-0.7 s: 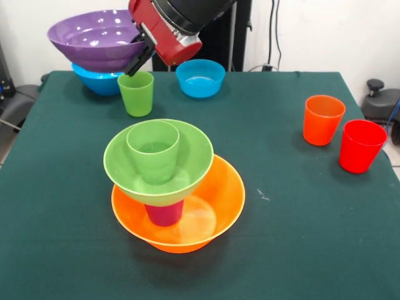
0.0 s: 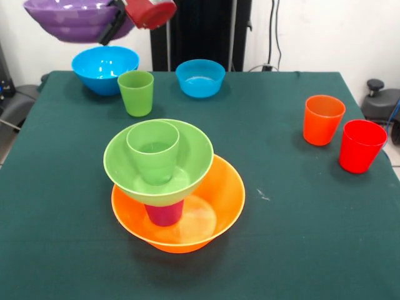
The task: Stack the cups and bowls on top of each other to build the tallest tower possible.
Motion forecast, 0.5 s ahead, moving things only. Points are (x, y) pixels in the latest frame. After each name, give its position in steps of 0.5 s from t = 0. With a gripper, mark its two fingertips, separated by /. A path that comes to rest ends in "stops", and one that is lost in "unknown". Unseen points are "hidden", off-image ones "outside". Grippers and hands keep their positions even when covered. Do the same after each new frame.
purple bowl: (80, 16) (66, 19)
gripper: (98, 37)/(98, 37) (84, 42)/(84, 42)

